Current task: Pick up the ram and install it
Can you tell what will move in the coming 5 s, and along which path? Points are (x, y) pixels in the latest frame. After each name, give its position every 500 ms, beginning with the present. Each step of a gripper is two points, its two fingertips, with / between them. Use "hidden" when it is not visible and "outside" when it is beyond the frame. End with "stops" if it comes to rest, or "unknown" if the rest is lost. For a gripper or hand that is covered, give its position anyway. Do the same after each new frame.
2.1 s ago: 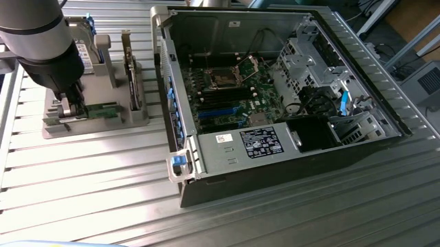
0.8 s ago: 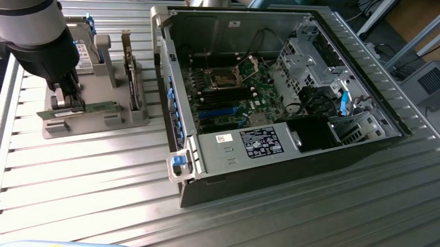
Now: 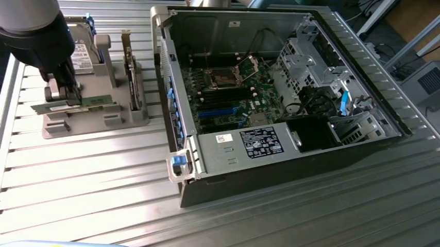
green RAM stick: (72, 104) (69, 100) (66, 95) (62, 89) (58, 83) (54, 78) (50, 72) (45, 64) (40, 57) (36, 51) (34, 49)
robot gripper: (74, 104)/(74, 100) (71, 100)/(71, 96) (68, 94)/(68, 90) (65, 88)/(65, 84) (61, 82)/(61, 78) (57, 76)/(58, 72) (54, 70)/(54, 66) (49, 62)/(49, 57) (44, 55)/(45, 50) (41, 49)/(41, 44) (39, 47)/(40, 42)

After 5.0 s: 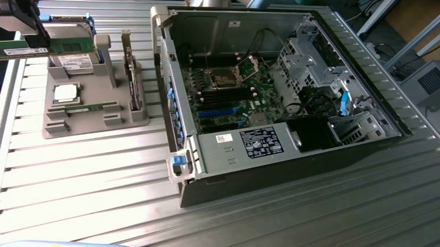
green RAM stick: (34, 49) (37, 48) (43, 48) (58, 48) (74, 47) (89, 47) (102, 47) (113, 47) (124, 47) (134, 47) (149, 47)
robot gripper: (39, 47)/(40, 42) (41, 46)/(42, 41) (47, 46)/(48, 41) (62, 46)/(62, 41) (78, 45)/(78, 41) (93, 45)/(93, 40) (107, 45)/(107, 40) (117, 45)/(117, 40) (128, 45)/(128, 40) (139, 45)/(138, 40) (154, 45)/(153, 40)

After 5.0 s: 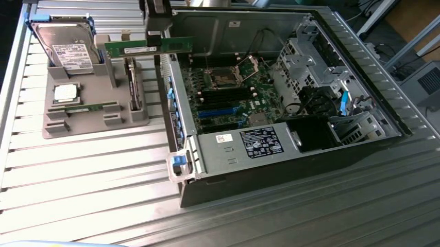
green RAM stick: (149, 47) (161, 47) (169, 44) (175, 40) (188, 40) (200, 39) (212, 39) (224, 39) (236, 39) (248, 39) (259, 38)
robot gripper: (154, 45)/(153, 40) (166, 45)/(166, 40) (175, 42)/(174, 38) (181, 38)/(181, 34) (193, 38)/(193, 34) (205, 38)/(204, 34) (217, 38)/(216, 34) (229, 38)/(228, 34) (241, 37)/(241, 34) (254, 37)/(253, 34) (265, 37)/(264, 34)

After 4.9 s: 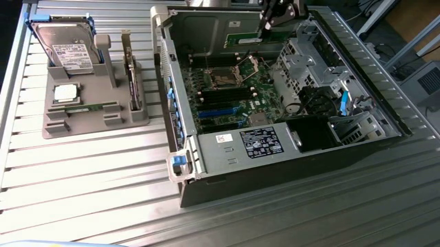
green RAM stick: (258, 38) (265, 38) (272, 38) (273, 39) (272, 40) (269, 44) (265, 47) (261, 50) (258, 52) (254, 56) (250, 59)
robot gripper: (263, 37)/(263, 34) (270, 37)/(270, 34) (278, 37)/(277, 34) (279, 37)/(278, 34) (278, 38)/(277, 35) (275, 43)/(274, 39) (271, 46)/(271, 43) (267, 49)/(266, 45) (263, 52)/(262, 48) (259, 55)/(258, 52) (254, 59)/(254, 55)

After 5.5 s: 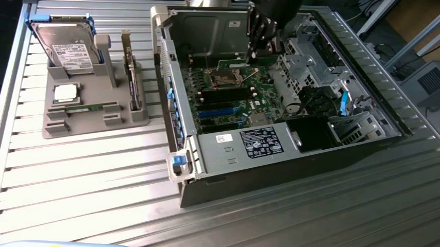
green RAM stick: (246, 63) (243, 69) (241, 73) (240, 77) (239, 79) (238, 81) (237, 84) (236, 86) (233, 89) (232, 91) (230, 92)
robot gripper: (250, 62)/(250, 59) (247, 68)/(247, 64) (246, 72)/(246, 69) (245, 76)/(245, 73) (245, 79)/(244, 75) (244, 81)/(243, 77) (242, 83)/(242, 80) (241, 85)/(240, 82) (239, 88)/(238, 85) (237, 90)/(236, 87) (235, 91)/(234, 89)

